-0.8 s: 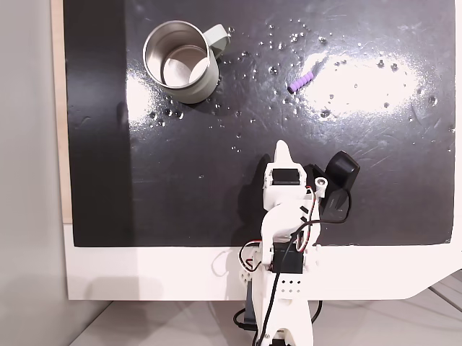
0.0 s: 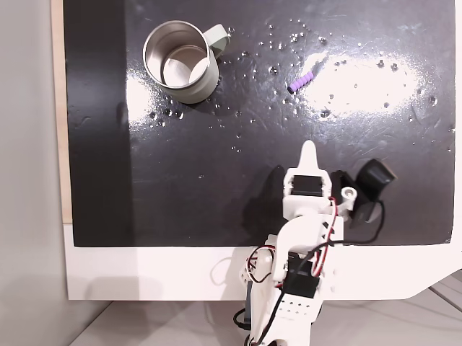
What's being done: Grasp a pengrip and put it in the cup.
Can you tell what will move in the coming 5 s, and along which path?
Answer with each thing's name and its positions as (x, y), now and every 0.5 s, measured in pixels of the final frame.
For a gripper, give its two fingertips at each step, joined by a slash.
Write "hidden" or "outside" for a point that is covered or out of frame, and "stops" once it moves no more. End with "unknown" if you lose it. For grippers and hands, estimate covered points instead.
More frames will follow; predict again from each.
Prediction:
gripper: (313, 151)/(313, 151) (345, 115)/(345, 114) (360, 84)/(360, 83) (342, 83)/(332, 63) (314, 89)/(303, 71) (307, 92)/(305, 89) (318, 85)/(317, 84) (261, 79)/(261, 78) (177, 83)/(177, 82) (176, 66)/(176, 65) (183, 59)/(162, 28)

